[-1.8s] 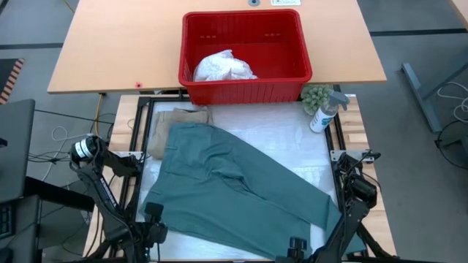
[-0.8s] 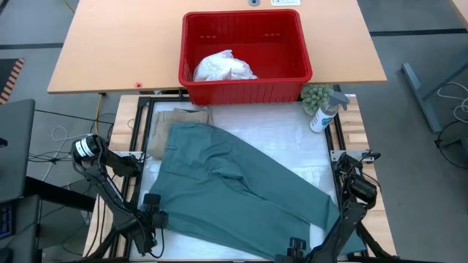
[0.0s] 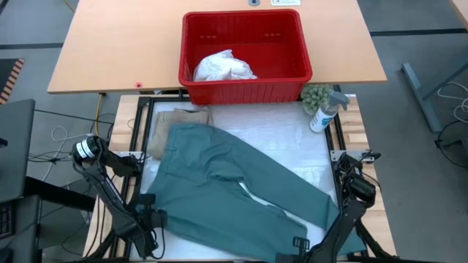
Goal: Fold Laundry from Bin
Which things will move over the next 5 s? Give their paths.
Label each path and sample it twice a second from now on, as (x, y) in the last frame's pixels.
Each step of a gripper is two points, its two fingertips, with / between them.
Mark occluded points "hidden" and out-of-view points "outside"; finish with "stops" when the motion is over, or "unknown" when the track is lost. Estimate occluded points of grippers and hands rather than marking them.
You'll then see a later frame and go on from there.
teal trousers: (238, 196) (240, 199) (247, 198) (251, 189) (259, 186) stops
robot's left gripper: (151, 219)/(151, 219) (152, 224)/(152, 224) (170, 192)/(170, 192) (180, 161)/(180, 161) (181, 138)/(181, 138) (180, 138)/(180, 138) (188, 134)/(189, 137) (191, 117)/(195, 123) (176, 128)/(182, 132) (172, 140)/(179, 142) (174, 141)/(180, 142)
robot's right gripper: outside outside (288, 252)/(288, 252) (266, 220)/(267, 220) (291, 179)/(291, 179) (311, 178)/(311, 178) (316, 177)/(316, 177) (318, 175)/(318, 175) (315, 171)/(315, 171) stops

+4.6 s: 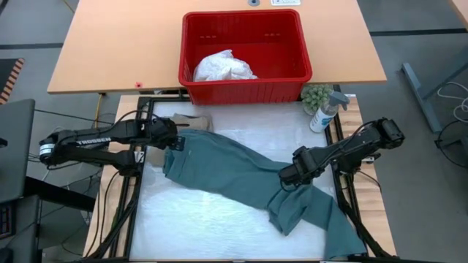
robot's left gripper: (171, 141)/(178, 142) (173, 141)/(180, 142) (173, 144)/(180, 145) (176, 148)/(176, 148) (176, 136)/(176, 136) (175, 130)/(175, 130) (173, 125)/(174, 125) (172, 127)/(179, 130) (186, 107)/(193, 112) (189, 107)/(195, 113) (212, 137)/(215, 144)
robot's right gripper: (314, 170)/(314, 170) (313, 170)/(314, 170) (313, 170)/(313, 170) (313, 170)/(313, 170) (312, 169)/(313, 169) (312, 169)/(313, 169) (312, 168)/(312, 168) (311, 168)/(312, 167) (304, 170)/(304, 169) (312, 161)/(315, 158) (310, 156)/(315, 152)

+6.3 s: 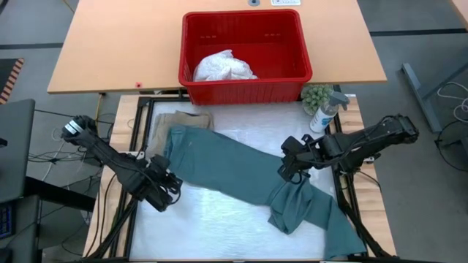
robot's left gripper: (165, 169)/(174, 174) (164, 168)/(172, 173) (166, 169)/(168, 169) (165, 161)/(165, 161) (177, 194)/(181, 199) (175, 180)/(183, 182) (181, 178)/(188, 178) (175, 179)/(182, 180) (156, 162)/(164, 165) (162, 152)/(171, 152) (172, 162)/(182, 164)
robot's right gripper: (281, 161)/(285, 155) (281, 160)/(285, 155) (282, 160)/(285, 155) (279, 161)/(282, 156) (269, 174)/(274, 166) (267, 173)/(273, 167) (266, 171)/(271, 164) (265, 165)/(270, 158) (264, 163)/(270, 156) (263, 163)/(269, 156) (271, 173)/(277, 168)

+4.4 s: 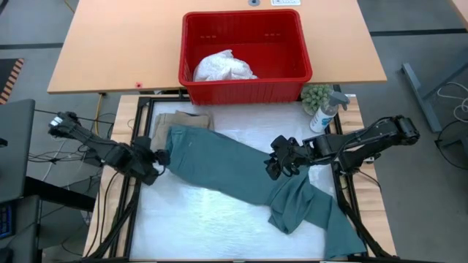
robot's left gripper: (158, 154)/(167, 154) (170, 160)/(180, 162) (174, 164)/(183, 167) (205, 157)/(211, 165) (215, 173)/(220, 182) (215, 173)/(220, 182) (213, 171)/(218, 180) (209, 171)/(214, 180) stops
robot's right gripper: (263, 163)/(269, 156) (265, 167)/(271, 161) (286, 211)/(289, 205) (298, 236)/(297, 228) (301, 235)/(299, 226) (301, 234)/(297, 225) (305, 222)/(305, 221) (325, 213)/(326, 213) (351, 224)/(352, 223) (366, 234)/(370, 227) (313, 244)/(316, 232)

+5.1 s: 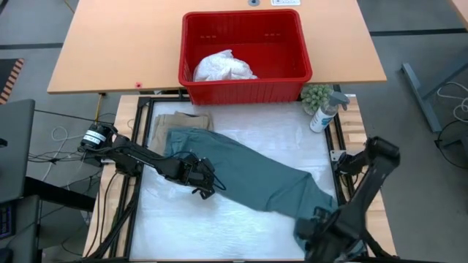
robot's left gripper: (207, 172)/(212, 181) (207, 173)/(212, 182) (207, 173)/(212, 182) (207, 173)/(211, 182) (207, 173)/(211, 182) (207, 175)/(212, 184) (215, 185)/(220, 194) (213, 171)/(219, 181) (217, 178)/(224, 186) (225, 180)/(231, 193) (220, 178)/(228, 192)
robot's right gripper: (308, 247)/(310, 235) (303, 253)/(308, 243) (308, 254)/(313, 244) (312, 256)/(312, 254) outside (285, 211)/(285, 211) (256, 179)/(256, 179) (242, 165)/(242, 165) (242, 163)/(242, 163) (239, 163)/(239, 163) (237, 163)/(237, 163)

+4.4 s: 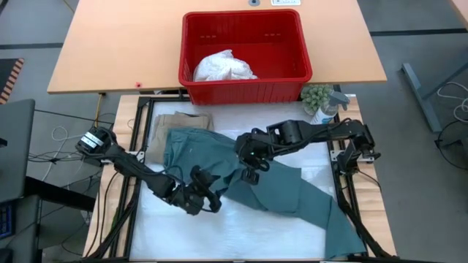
robot's left gripper: (222, 178)/(229, 188) (222, 180)/(228, 194) (218, 173)/(226, 187) (221, 173)/(229, 187) (222, 172)/(231, 186) (225, 170)/(233, 183) (227, 176)/(227, 176) (217, 183)/(217, 183) (210, 192)/(210, 192) (207, 194)/(207, 194) (207, 195)/(207, 195)
robot's right gripper: (240, 163)/(240, 163) (238, 163)/(238, 163) (236, 163)/(236, 163) (236, 162)/(236, 162) (235, 163)/(235, 163) (235, 163)/(235, 163) (234, 162)/(234, 162) (241, 160)/(240, 158) (247, 169)/(243, 157) (237, 168)/(230, 158) (229, 166)/(222, 156)

